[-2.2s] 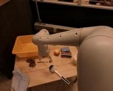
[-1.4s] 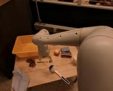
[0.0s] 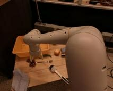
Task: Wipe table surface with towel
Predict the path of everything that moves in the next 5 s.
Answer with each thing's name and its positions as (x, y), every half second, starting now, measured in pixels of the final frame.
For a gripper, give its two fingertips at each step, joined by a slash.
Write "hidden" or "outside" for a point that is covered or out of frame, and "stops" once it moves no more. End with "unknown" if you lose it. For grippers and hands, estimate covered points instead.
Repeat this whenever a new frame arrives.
gray towel: (20, 81) (20, 81) (20, 81) (20, 81) (20, 81) (20, 81) (20, 81) (20, 82) (19, 82) (20, 82) (24, 80)
robot's right gripper: (31, 61)/(42, 58) (31, 61)/(42, 58) (22, 68)/(34, 64) (11, 80)/(22, 70) (10, 81)/(21, 72) (12, 83)/(22, 74) (13, 84)/(23, 75) (13, 84)/(23, 75) (16, 83)/(22, 77) (21, 80)/(22, 79) (24, 76)/(25, 76)

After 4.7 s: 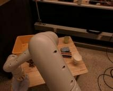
gray towel: (20, 82) (27, 79) (34, 80) (28, 82) (21, 81) (24, 76) (31, 79) (26, 81) (20, 81) (21, 75) (29, 71)
robot's right gripper: (22, 79)/(22, 78) (28, 73)/(28, 73) (34, 73)/(35, 73) (26, 78)/(27, 78) (19, 77)/(20, 76) (25, 70)/(26, 70) (32, 71)/(33, 71) (28, 76)/(29, 76) (18, 77)/(18, 76) (20, 69)/(21, 69) (31, 64)/(32, 64)

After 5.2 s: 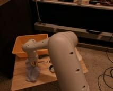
gray towel: (32, 71) (36, 79) (27, 81) (19, 80) (18, 76) (27, 71) (32, 71) (28, 74) (22, 76) (17, 79) (22, 79)
robot's right gripper: (35, 65)/(35, 65) (36, 72)/(37, 71) (27, 78)/(27, 77) (15, 75)/(15, 75) (16, 70)/(17, 69) (28, 66)/(29, 65) (33, 65)/(34, 65) (30, 73)/(30, 72) (20, 82)/(21, 81) (14, 75)/(14, 75) (23, 67)/(24, 67)

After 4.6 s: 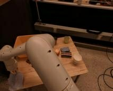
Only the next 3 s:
gray towel: (16, 80) (24, 79) (32, 79) (34, 79) (26, 77) (22, 72) (24, 70)
robot's right gripper: (15, 73)/(15, 73) (25, 67)/(26, 66) (36, 68)/(37, 67) (34, 73)/(35, 72) (22, 72)/(23, 71) (19, 66)/(19, 65) (27, 64)/(28, 64)

